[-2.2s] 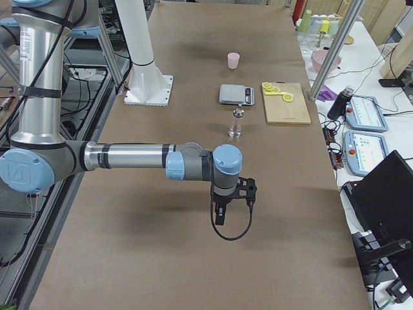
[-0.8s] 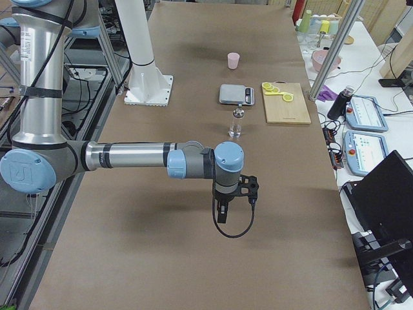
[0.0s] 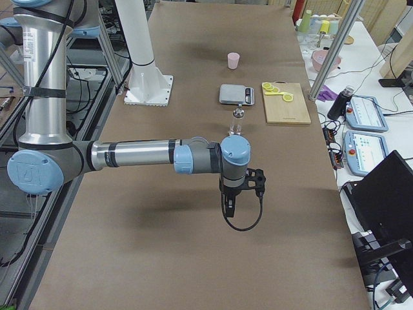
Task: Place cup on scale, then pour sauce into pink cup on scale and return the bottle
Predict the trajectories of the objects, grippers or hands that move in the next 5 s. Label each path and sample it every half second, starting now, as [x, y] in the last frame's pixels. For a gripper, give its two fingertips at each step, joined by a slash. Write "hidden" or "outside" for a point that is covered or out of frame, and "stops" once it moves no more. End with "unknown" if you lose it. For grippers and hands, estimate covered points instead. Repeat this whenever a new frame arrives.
robot's left gripper: outside outside outside [238, 6]/[240, 11] [236, 29]/[239, 35] [234, 44]/[237, 50] [233, 49]/[236, 55] [233, 51]/[235, 57] [232, 53]/[233, 58] [232, 56]/[232, 56] [232, 52]/[232, 52]

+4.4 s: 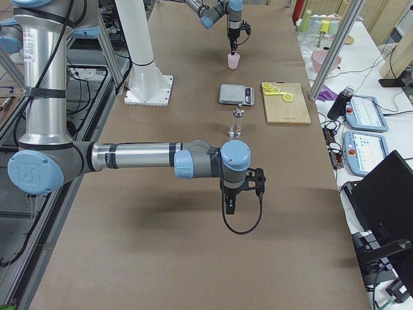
pink plastic cup: [234, 61] [236, 64] [238, 66] [239, 70] [236, 77] [235, 82] [235, 83] [235, 84] [234, 85] hidden [234, 85]
robot's left gripper: [232, 56]/[233, 57] [232, 53]/[232, 53] [236, 53]/[236, 53] [237, 66]/[237, 66] [234, 74]/[234, 75] [233, 77]/[233, 77] [233, 78]/[233, 78] [233, 75]/[236, 78] [232, 60]/[237, 67] [235, 49]/[239, 56] [235, 43]/[239, 50]
robot's right gripper: [229, 187]/[229, 210] [230, 187]/[230, 209] [229, 185]/[229, 208] [229, 185]/[229, 207] [229, 185]/[229, 207] [230, 184]/[230, 207] [230, 184]/[230, 206] [231, 181]/[231, 203] [234, 146]/[240, 166] [234, 108]/[245, 124] [226, 110]/[235, 125]

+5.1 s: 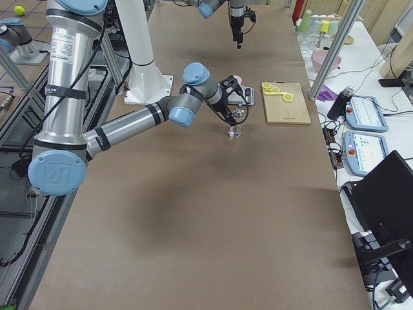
clear glass sauce bottle with metal spout: [236, 123] [236, 123] [236, 123] [236, 123] [236, 123] [236, 123] [236, 123] [236, 123] [236, 123] [236, 123] [236, 115]
robot's right gripper: [224, 111]/[233, 125] [216, 113]/[223, 126] [213, 118]/[220, 130] [217, 112]/[224, 124] [221, 119]/[228, 130] [224, 122]/[231, 133] [227, 119]/[235, 130] [231, 117]/[238, 128] [234, 116]/[241, 127] [235, 115]/[242, 126] [237, 116]/[242, 124]

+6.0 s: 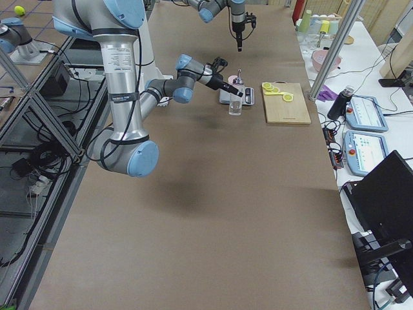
clear glass sauce bottle with metal spout: [236, 96] [234, 92] [235, 91] [236, 91] [239, 91] [241, 91] [243, 91] [242, 92] [241, 92] [241, 91] [244, 87]
robot's left gripper: [239, 44]/[239, 53] [247, 29]/[248, 36] [251, 23]/[251, 30] [249, 18]/[249, 25] [247, 14]/[247, 22] stops
robot's right gripper: [237, 94]/[243, 96] [234, 91]/[240, 89] [232, 88]/[238, 82] [234, 90]/[241, 82] [238, 91]/[245, 83] [242, 94]/[248, 85] [243, 92]/[249, 83] [243, 91]/[248, 81] [242, 91]/[247, 82] [240, 89]/[246, 84] [243, 86]/[248, 85]

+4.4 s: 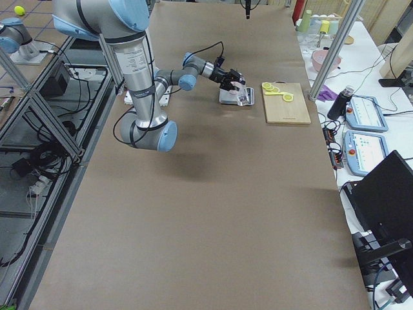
clear glass sauce bottle with metal spout: [241, 92] [243, 86] [247, 95] [250, 105] [254, 115] [257, 125] [257, 128] [257, 131] stops
robot's left gripper: [248, 13]/[247, 20] [248, 13]/[247, 20] [248, 9]/[247, 17] outside/[244, 6] outside/[243, 1] stops
robot's right gripper: [240, 91]/[245, 85] [242, 86]/[248, 84] [246, 92]/[251, 93] [251, 101]/[255, 106] [253, 104]/[256, 112] [258, 119]/[262, 128] [259, 123]/[263, 131] [259, 126]/[262, 134] stops

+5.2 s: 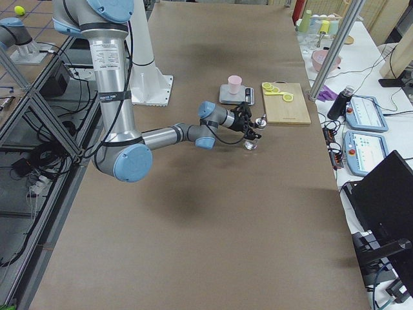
robot's left gripper: outside/[242, 2] outside/[242, 1] outside/[242, 1] outside/[241, 1] outside/[240, 1] outside/[237, 2] outside/[232, 0] outside stops
robot's right gripper: [258, 128]/[261, 137] [255, 126]/[260, 138] [246, 125]/[251, 138] [231, 117]/[236, 132] [244, 121]/[252, 137] [247, 147]/[252, 166] [234, 168]/[236, 188] [222, 179]/[222, 200] [219, 185]/[216, 206] [221, 194]/[217, 217] [224, 202]/[221, 226]

